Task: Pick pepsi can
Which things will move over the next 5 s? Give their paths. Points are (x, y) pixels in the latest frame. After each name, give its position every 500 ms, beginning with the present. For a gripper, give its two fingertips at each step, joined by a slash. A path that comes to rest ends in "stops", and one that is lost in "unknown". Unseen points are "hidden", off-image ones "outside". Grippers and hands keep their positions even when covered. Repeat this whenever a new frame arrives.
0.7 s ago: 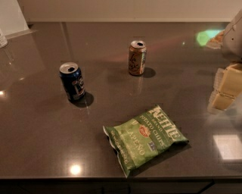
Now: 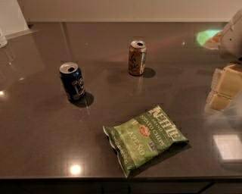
robot gripper: (209, 111)/(205, 46) (184, 111)/(184, 48) (159, 110)/(163, 51) (136, 107)/(144, 52) (118, 101)/(129, 50) (103, 96)/(117, 50) (91, 96)/(107, 50) (80, 98)/(95, 52) (72, 102)/(87, 56) (67, 102)/(81, 59) (65, 94)/(78, 61)

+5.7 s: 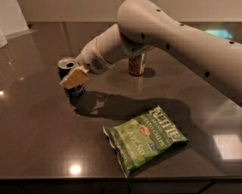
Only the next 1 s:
blue Pepsi can: (71, 78) (71, 65) (69, 50)
robot gripper: (62, 84)/(74, 62) (62, 71)/(75, 47) (60, 56)/(74, 29)

